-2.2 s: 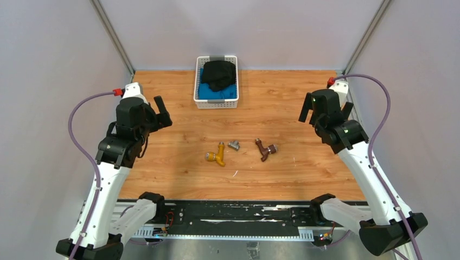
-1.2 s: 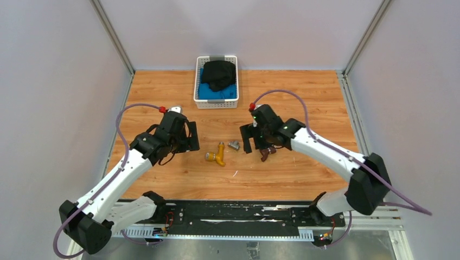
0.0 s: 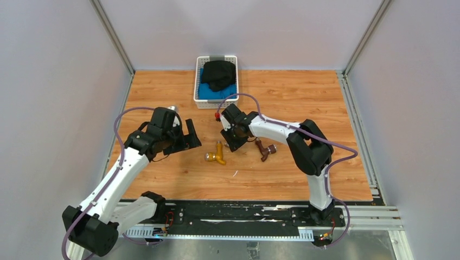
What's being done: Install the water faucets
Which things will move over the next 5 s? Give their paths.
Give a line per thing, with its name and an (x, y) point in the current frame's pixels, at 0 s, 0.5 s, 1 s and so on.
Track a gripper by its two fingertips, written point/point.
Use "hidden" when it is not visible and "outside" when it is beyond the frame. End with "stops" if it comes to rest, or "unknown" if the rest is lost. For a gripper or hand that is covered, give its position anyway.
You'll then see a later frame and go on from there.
silver metal tee fitting: (231, 145) (231, 141) (229, 140) (228, 139) (228, 139) (226, 139) (225, 132) (224, 127) stops
robot's left gripper: (181, 149)/(200, 143) (194, 146)/(210, 143) (215, 142)/(224, 139) (221, 143)/(228, 141) (224, 142)/(227, 141) (223, 139)/(225, 139) (222, 130)/(224, 130) stops
robot's right gripper: (232, 150)/(235, 148) (234, 145)/(236, 143) (229, 146)/(231, 144) (227, 146)/(229, 144) (228, 147)/(229, 145) (235, 137)/(241, 133) (230, 128)/(230, 129) (229, 128)/(227, 129) (227, 131)/(224, 132) stops

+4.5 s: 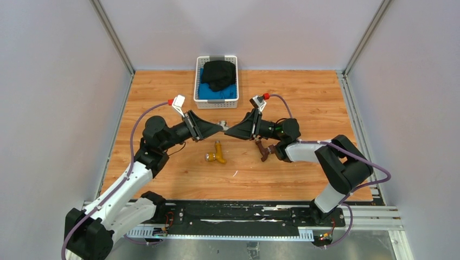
silver metal tee fitting: (223, 126) (223, 127) (223, 127) (224, 131) (225, 133) (226, 135) stops
robot's left gripper: (221, 127)/(222, 127) (221, 128)/(222, 128) (221, 128)/(222, 127) (223, 131)/(226, 130) (215, 131)/(223, 133) (220, 140)/(225, 140) (224, 138)/(227, 138) stops
robot's right gripper: (226, 131)/(224, 132) (225, 129)/(223, 130) (224, 130)/(223, 130) (224, 132)/(223, 132) (228, 136)/(228, 136) (230, 137)/(229, 136) stops

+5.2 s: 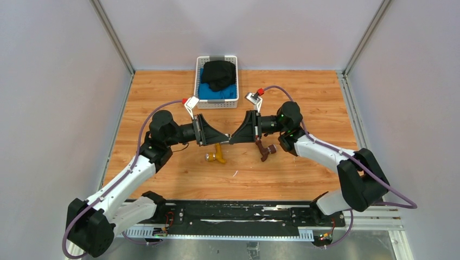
silver metal tee fitting: (227, 138) (222, 140) (220, 143) (218, 139) (215, 136) (216, 134) (218, 134) (219, 133) (218, 138) (218, 143) (219, 145)
brown faucet: (266, 149) (266, 149) (266, 149) (265, 149) (262, 147) (260, 142) (260, 136) (264, 144) hidden hidden (271, 149)
robot's left gripper: (227, 138)/(228, 138) (219, 137)/(221, 137) (219, 142)/(220, 145) (216, 135)/(217, 138) (210, 133)/(213, 134) (215, 136)/(217, 137) (219, 133)/(218, 137) (219, 127)/(220, 130) (215, 136)/(218, 137) (218, 140)/(219, 144) (218, 142)/(218, 146)
robot's right gripper: (229, 140)/(229, 139) (255, 125)/(262, 123) (265, 140)/(276, 138) (268, 144)/(284, 145) (257, 152)/(268, 154) (264, 149)/(265, 149) (263, 142)/(264, 141) (269, 147)/(270, 146) (263, 162)/(278, 156) (237, 142)/(246, 130) (224, 152)/(225, 143)

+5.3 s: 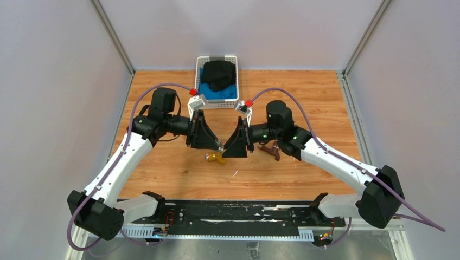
silver metal tee fitting: (220, 146) (219, 146) (219, 147) (220, 145) (223, 138) (222, 132) (220, 130) stops
robot's left gripper: (219, 143)/(219, 147) (219, 144)/(219, 148) (220, 146)/(219, 149) (220, 141)/(220, 148) (206, 121)/(214, 132) (211, 122)/(216, 129) (218, 124)/(222, 131) (221, 125)/(223, 128) stops
robot's right gripper: (222, 155)/(223, 148) (219, 154)/(219, 150) (219, 157)/(218, 152) (218, 155)/(219, 152) (222, 146)/(223, 144) (219, 139)/(218, 137) (218, 137)/(217, 135) stops

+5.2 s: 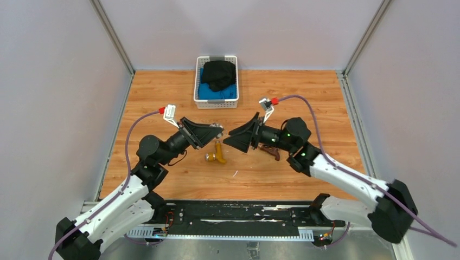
silver metal tee fitting: (218, 130) (218, 129) (221, 135) (228, 142) (233, 143) stops
brown faucet: (271, 149) (271, 149) (271, 149) (272, 150) (276, 149) (276, 145) (272, 142) (272, 141) (272, 139) (272, 134) (272, 133)
robot's left gripper: (220, 126)/(221, 127) (223, 123)/(226, 122) (216, 129)/(220, 128) (233, 141)/(236, 140) (231, 143)/(242, 139) (241, 123)/(253, 129) (258, 140)/(268, 146) (266, 142)/(269, 143) (265, 141)/(265, 142) (265, 135)/(264, 137) (264, 135)/(263, 137)
robot's right gripper: (223, 140)/(228, 133) (269, 145)/(284, 143) (275, 148)/(289, 152) (275, 145)/(281, 148) (279, 145)/(286, 147) (276, 135)/(282, 135) (271, 135)/(277, 136) (271, 135)/(277, 136) (268, 137)/(277, 134) (268, 134)/(270, 132) (265, 136)/(266, 135)

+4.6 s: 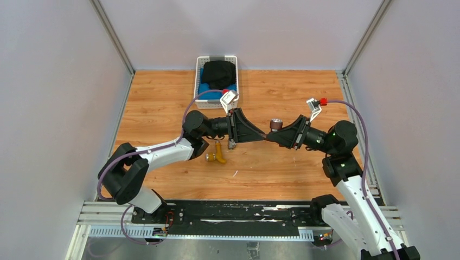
silver metal tee fitting: (232, 144) (232, 144) (232, 144) (232, 144) (232, 144) (232, 144) (232, 144) (232, 143) (234, 141) (236, 138) (248, 140)
brown faucet: (272, 133) (272, 133) (270, 134) (268, 136) (280, 133) (292, 132) (291, 132) (291, 132) (291, 133) (290, 134) (292, 138)
robot's left gripper: (264, 135)/(264, 137) (264, 135)/(263, 137) (263, 134)/(263, 136) (265, 124)/(263, 130) (231, 114)/(243, 116) (223, 139)/(239, 142) (229, 143)/(239, 145) (230, 143)/(237, 145) (223, 136)/(231, 138) (226, 133)/(233, 136) (253, 136)/(259, 141)
robot's right gripper: (268, 134)/(269, 133) (264, 137)/(265, 135) (263, 135)/(264, 134) (263, 141)/(263, 139) (279, 134)/(282, 133) (286, 135)/(291, 135) (286, 136)/(290, 135) (286, 136)/(290, 135) (285, 136)/(290, 135) (284, 137)/(289, 137) (286, 143)/(291, 142)

